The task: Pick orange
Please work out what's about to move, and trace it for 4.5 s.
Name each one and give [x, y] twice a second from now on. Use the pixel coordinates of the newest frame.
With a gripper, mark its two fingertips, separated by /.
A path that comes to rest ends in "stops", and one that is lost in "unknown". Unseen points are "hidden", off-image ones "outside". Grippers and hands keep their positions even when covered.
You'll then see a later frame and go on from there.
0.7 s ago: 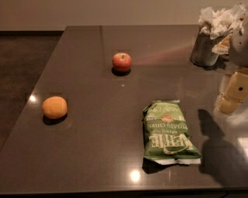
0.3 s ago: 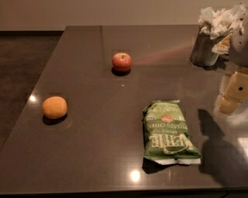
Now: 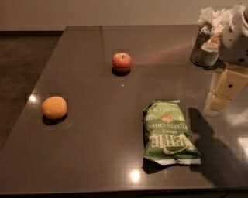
orange: [55, 108] [55, 108] [55, 108] [55, 108] [55, 108] [54, 108] [54, 109] [54, 110] [58, 103] [64, 91]
robot gripper: [210, 114]/[212, 90] [168, 112]/[169, 89] [130, 115]/[132, 92] [95, 122]/[99, 98] [59, 128]/[65, 104] [54, 127]/[60, 105] [48, 126]/[55, 105] [45, 125]/[52, 107] [51, 115]/[57, 99] [58, 102]/[62, 87]

